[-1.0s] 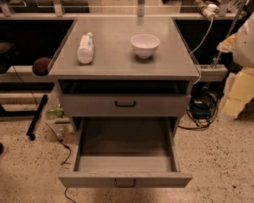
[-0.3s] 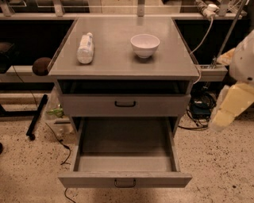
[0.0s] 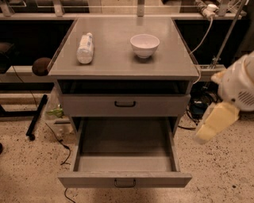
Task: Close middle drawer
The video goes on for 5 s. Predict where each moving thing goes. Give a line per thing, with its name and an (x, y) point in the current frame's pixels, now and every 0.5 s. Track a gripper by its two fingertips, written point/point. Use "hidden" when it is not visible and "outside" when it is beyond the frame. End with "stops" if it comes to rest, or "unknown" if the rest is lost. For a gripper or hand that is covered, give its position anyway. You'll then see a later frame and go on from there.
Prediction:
gray drawer with black handle: (125, 153) (125, 153) (125, 153) (125, 153) (125, 153) (125, 153) (125, 153) (125, 153) (125, 153) (125, 148) (125, 143)
robot gripper: (199, 141)/(212, 78) (177, 167)/(200, 112) (158, 188)/(188, 135) (157, 188)/(184, 144) (156, 187)/(181, 154) (162, 185)/(173, 172) (168, 186)/(168, 183) (165, 188)/(165, 184) (164, 186)/(162, 183) (163, 179)/(161, 175) (163, 172)/(161, 168)

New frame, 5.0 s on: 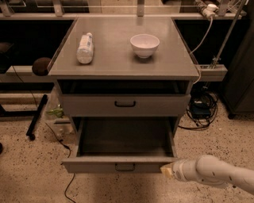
gray drawer with black handle: (125, 143) (125, 138) (125, 134) (125, 132) (125, 128) (125, 123) stops
robot gripper: (163, 172)/(161, 168) (162, 164)/(160, 160) (161, 157)/(160, 153) (160, 154)/(159, 150) (161, 160)/(166, 144) (161, 167)/(173, 137) (160, 166)/(171, 137) (158, 164)/(168, 135) (156, 163)/(166, 133) (156, 162)/(166, 132) (158, 163)/(168, 133)

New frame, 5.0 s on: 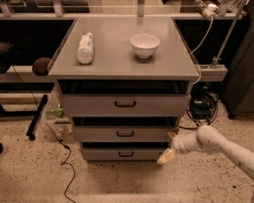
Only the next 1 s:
robot gripper: (158, 163)/(168, 133) (165, 165)/(174, 136) (173, 166)/(181, 138)

